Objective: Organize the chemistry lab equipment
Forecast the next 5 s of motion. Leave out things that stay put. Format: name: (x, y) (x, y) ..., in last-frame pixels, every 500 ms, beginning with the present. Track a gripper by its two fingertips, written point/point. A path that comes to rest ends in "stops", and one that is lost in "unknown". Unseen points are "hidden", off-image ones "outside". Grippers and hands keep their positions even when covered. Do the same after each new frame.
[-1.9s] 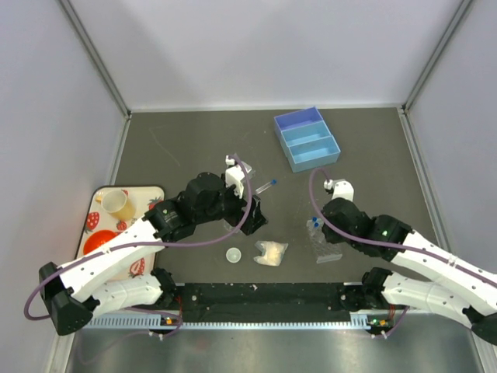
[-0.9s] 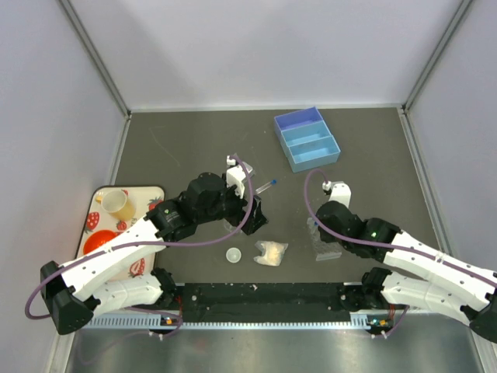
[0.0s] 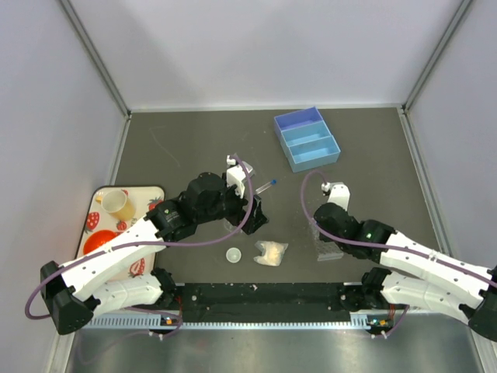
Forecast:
blue-capped test tube: (266, 186) (266, 186) (266, 186) (266, 186) hidden hidden (266, 186) (266, 186) (265, 186) (263, 190) (266, 207)
robot's left gripper: (248, 202)/(268, 219) (248, 202)/(268, 219) (248, 202)/(268, 219) (248, 201)/(268, 218) (254, 191)/(276, 205) (253, 179)/(273, 189) (255, 186)/(273, 195) (254, 187)/(267, 193) (259, 185)/(267, 189) (261, 190)/(262, 190) (268, 202)/(269, 203)
robot's right gripper: (321, 225)/(323, 225) (320, 227)/(322, 226) (318, 227)/(321, 226) (315, 227)/(323, 226) (319, 212)/(329, 210) (327, 213)/(336, 211) (329, 214)/(338, 211) (328, 214)/(338, 211) (329, 214)/(339, 212) (330, 215)/(339, 213) (319, 220)/(328, 216)

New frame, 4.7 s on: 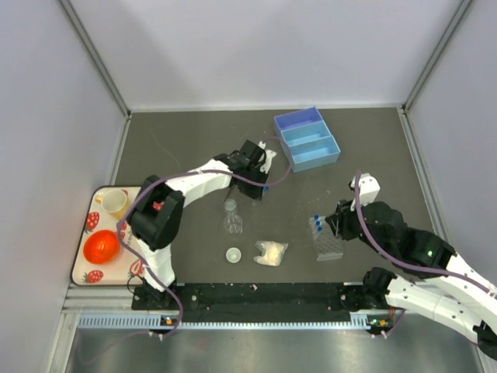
blue-capped test tube: (260, 196) (272, 217) (274, 229) (274, 233) (273, 233) (273, 234) (291, 229) (312, 225) (327, 223) hidden hidden
robot's left gripper: (259, 198)/(260, 199) (272, 219)/(273, 220) (271, 234)/(271, 235) (270, 237)/(270, 238) (270, 237)/(270, 238) (270, 238)/(269, 239) (272, 228)/(268, 245) (271, 225)/(271, 241) stops
robot's right gripper: (327, 217)/(336, 214) (306, 224)/(317, 217) (286, 229)/(294, 219) (277, 230)/(282, 221) (275, 227)/(278, 223) (276, 225)/(276, 225) (282, 225)/(282, 224) (317, 218)/(318, 218) (328, 224)/(329, 224) (333, 232)/(334, 232) (331, 232)/(332, 232)

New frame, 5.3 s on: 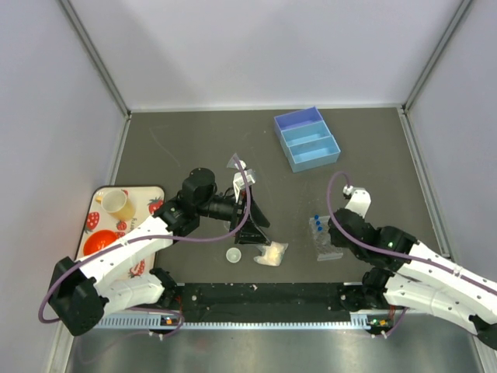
robot's left gripper: (270, 225)/(271, 242) (270, 225)/(271, 242) (270, 225)/(271, 242) (270, 225)/(271, 242) (270, 225)/(271, 242) (270, 225)/(271, 242) (270, 225)/(271, 242) (270, 225)/(271, 242) (270, 225)/(272, 242) (268, 219)/(273, 235) (260, 214)/(269, 229)
robot's right gripper: (333, 230)/(333, 230) (329, 226)/(330, 226) (326, 227)/(327, 227) (324, 229)/(324, 229) (322, 229)/(323, 229) (325, 227)/(326, 227) (325, 229)/(326, 229) (323, 229)/(328, 229) (319, 231)/(330, 229) (304, 242)/(323, 234) (294, 251)/(320, 242)

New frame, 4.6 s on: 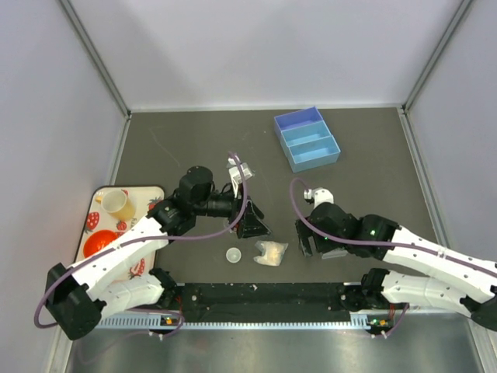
clear test tube rack: (330, 237) (330, 237) (330, 237) (330, 237) (330, 237) (339, 237) (347, 238) (357, 238) (362, 238) (363, 239) hidden
robot's left gripper: (264, 216)/(272, 232) (258, 214)/(267, 230) (257, 214)/(266, 231) (256, 214)/(265, 231) (255, 215)/(265, 232) (255, 215)/(265, 232) (255, 214)/(265, 231) (253, 212)/(263, 229) stops
robot's right gripper: (301, 246)/(323, 237) (292, 251)/(318, 242) (290, 247)/(316, 239) (287, 244)/(313, 236) (288, 243)/(314, 235) (292, 237)/(319, 231) (300, 232)/(327, 228) (314, 226)/(342, 226) (322, 222)/(349, 224) (304, 223)/(331, 221) (316, 239)/(346, 244)

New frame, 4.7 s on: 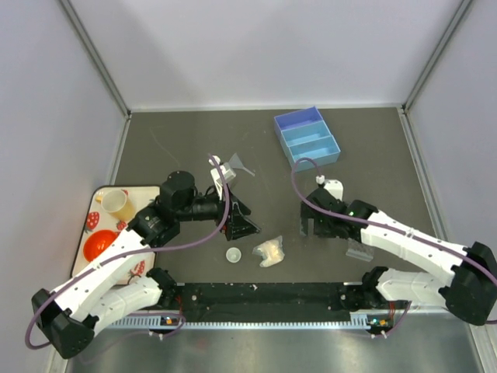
clear test tube rack: (363, 239) hidden hidden (361, 239) (361, 236) (363, 224) (369, 207) (371, 198) (373, 194) (373, 194) hidden
robot's left gripper: (251, 212)/(261, 229) (251, 215)/(260, 232) (251, 216)/(260, 233) (252, 216)/(261, 233) (252, 216)/(261, 232) (252, 217)/(261, 233) (252, 216)/(261, 232) (252, 216)/(261, 232) (250, 206)/(264, 218) (239, 177)/(258, 180) (230, 171)/(249, 170)
robot's right gripper: (305, 230)/(334, 230) (322, 243)/(352, 252) (330, 250)/(358, 263) (338, 245)/(364, 260) (343, 243)/(369, 258) (347, 229)/(371, 244) (355, 211)/(377, 228) (360, 198)/(381, 214) (336, 185)/(362, 197) (307, 151)/(331, 160) (294, 135)/(315, 144)

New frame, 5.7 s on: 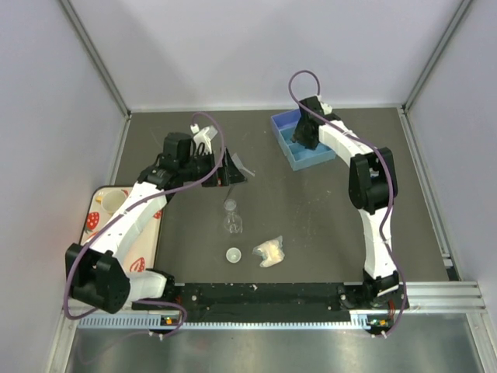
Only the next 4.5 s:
blue three-compartment bin: (304, 138) (293, 145) (278, 157) (271, 168) (272, 174) (273, 174) (273, 173) (275, 171) stops
clear plastic funnel: (239, 165) (239, 165) (234, 167) (227, 170) (223, 173) (223, 173) (223, 173) hidden hidden hidden
robot's left gripper: (229, 181)/(246, 179) (227, 188)/(244, 187) (223, 196)/(239, 198) (220, 208)/(236, 211) (219, 208)/(235, 211) (190, 188)/(214, 186) (161, 196)/(187, 187) (150, 201)/(175, 189) (151, 202)/(177, 191) (153, 203)/(179, 192)
robot's right gripper: (295, 143)/(305, 147) (300, 148)/(300, 149) (287, 164)/(287, 164) (282, 178)/(282, 178) (285, 176)/(295, 180) (266, 172)/(280, 170) (220, 201)/(237, 191) (218, 214)/(236, 203) (221, 218)/(238, 206) (224, 215)/(237, 205)

